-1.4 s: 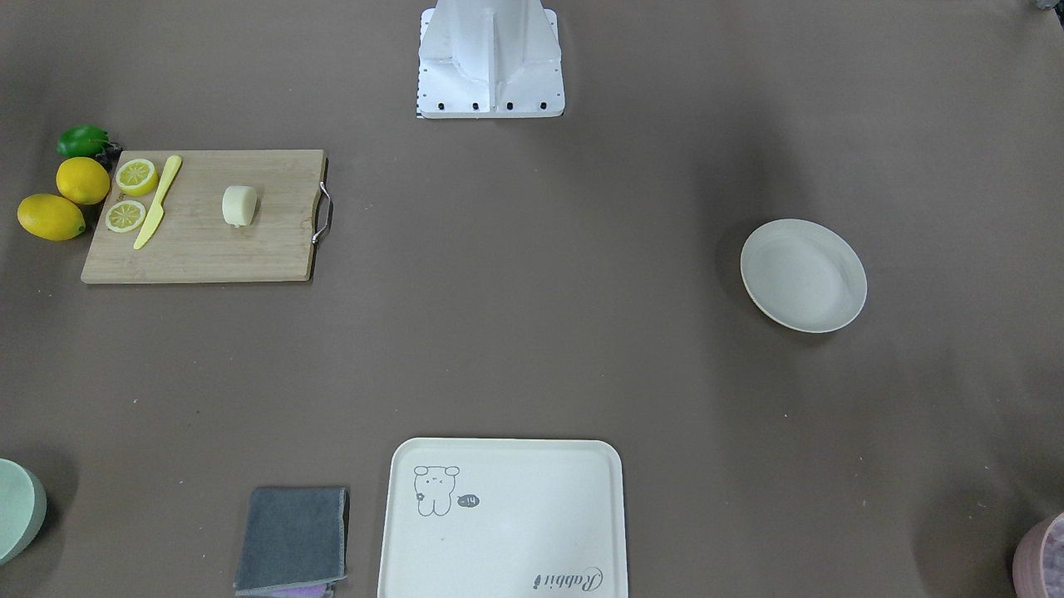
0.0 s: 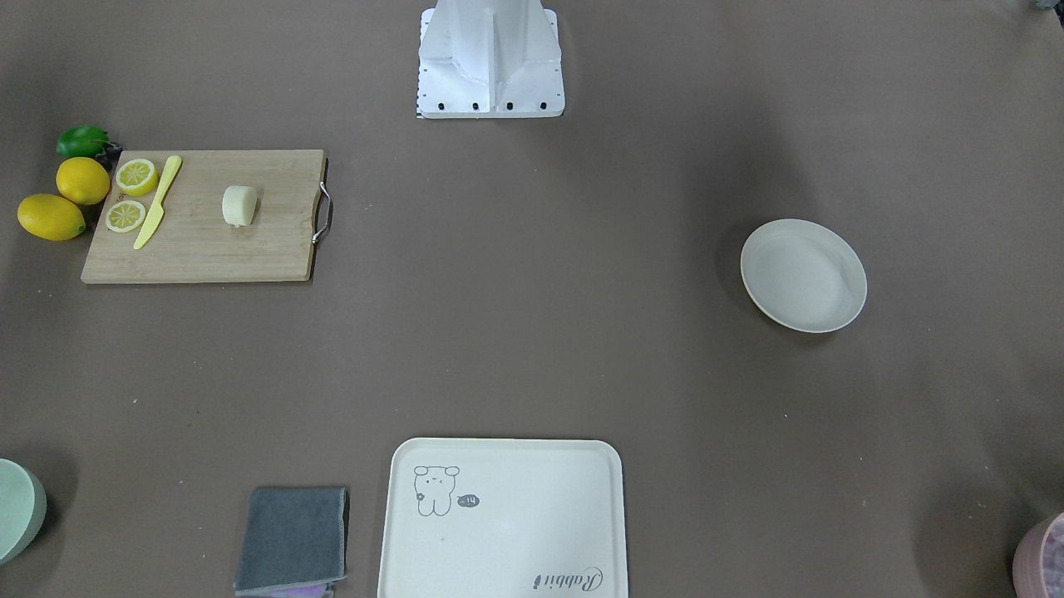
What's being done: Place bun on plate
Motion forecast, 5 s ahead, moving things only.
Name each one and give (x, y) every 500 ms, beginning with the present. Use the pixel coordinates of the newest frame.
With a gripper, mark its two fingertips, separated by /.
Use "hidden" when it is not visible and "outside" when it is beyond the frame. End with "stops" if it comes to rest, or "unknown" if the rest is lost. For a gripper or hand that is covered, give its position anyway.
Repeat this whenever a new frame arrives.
round white plate: (803, 276) (803, 276) (803, 276) (803, 276) (803, 276) (803, 276) (803, 276) (803, 276) (803, 276) (797, 276) (739, 280)
robot's left gripper: outside outside outside outside outside (1055, 256)/(995, 245) (967, 274)/(917, 265) (909, 294)/(862, 287) (884, 294)/(846, 285) (865, 291)/(849, 287) (842, 283)/(841, 282)
robot's right gripper: outside outside outside outside outside outside outside (9, 225)/outside stops

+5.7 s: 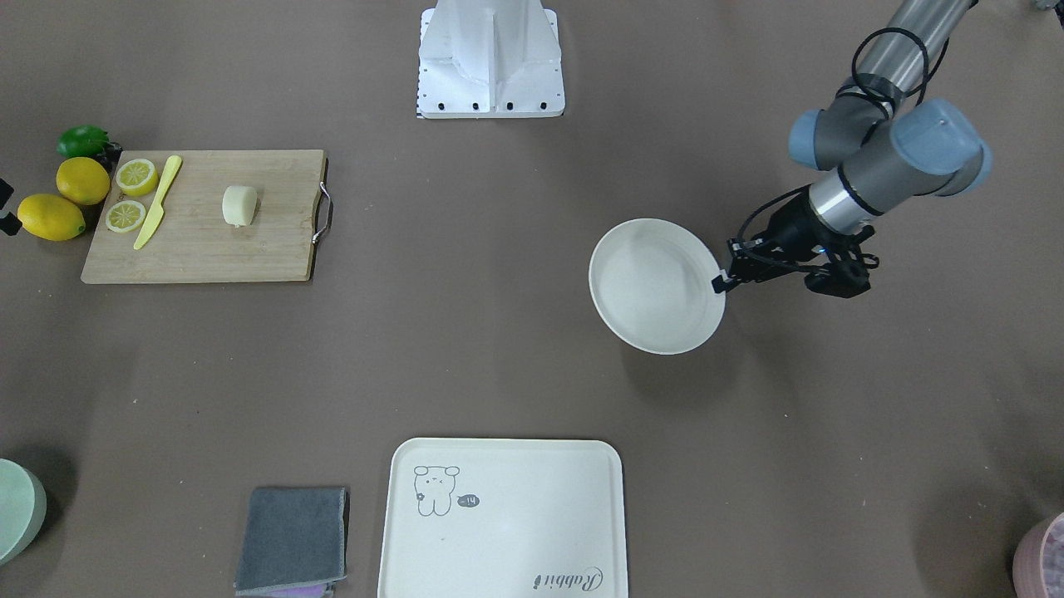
round white plate: (657, 286) (602, 278) (548, 270) (506, 264) stops
small white bun: (239, 204) (239, 204) (239, 204) (239, 204) (239, 204) (239, 204) (239, 204) (253, 208) (276, 215) (356, 238) (441, 260)
robot's left gripper: (719, 288)/(717, 288) (609, 273)/(607, 273) (575, 260)/(573, 260) (604, 259)/(572, 256) (769, 283)/(712, 278) (973, 291)/(908, 282) (1030, 281)/(965, 272) stops
robot's right gripper: (14, 230)/outside (14, 229)/outside (14, 229)/outside (35, 232)/outside (137, 237)/(75, 239) (224, 224)/(166, 224) (257, 210)/(201, 213) (255, 212)/(222, 214) (267, 216)/(257, 217) (363, 243)/(351, 243) (482, 270)/(471, 270)

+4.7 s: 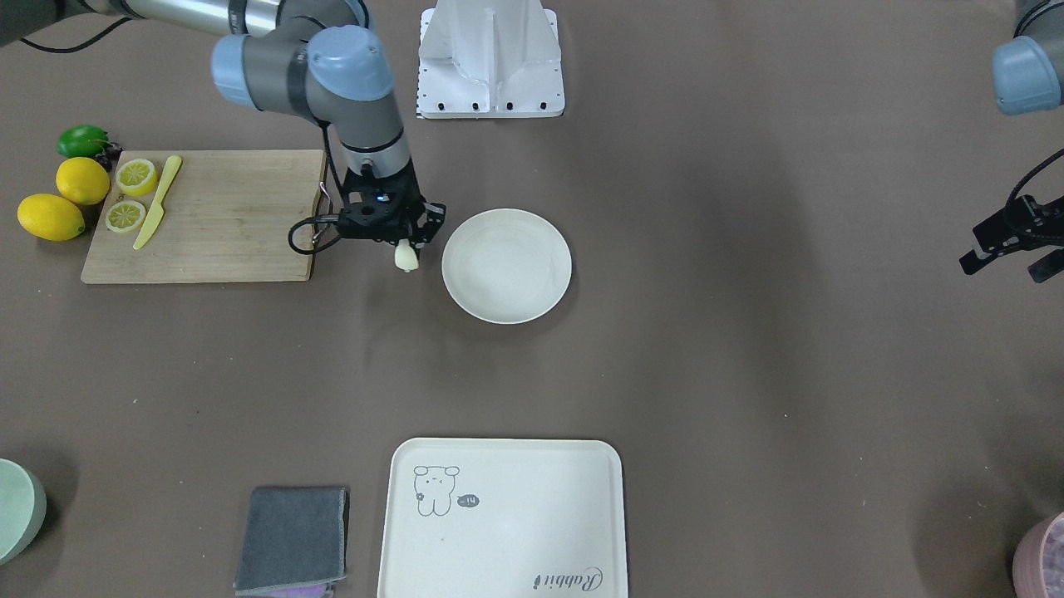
small white bun: (406, 252) (470, 266) (519, 275) stops
robot's left gripper: (1031, 276)/(968, 268) (1033, 272)/(970, 265) (1036, 264)/(976, 261) (1055, 253)/(997, 256) outside outside stops
robot's right gripper: (416, 258)/(405, 258) (514, 268)/(499, 267) (537, 263)/(491, 261) (541, 264)/(482, 262) (485, 286)/(423, 284) (321, 327)/(250, 331) (36, 294)/outside outside outside outside outside

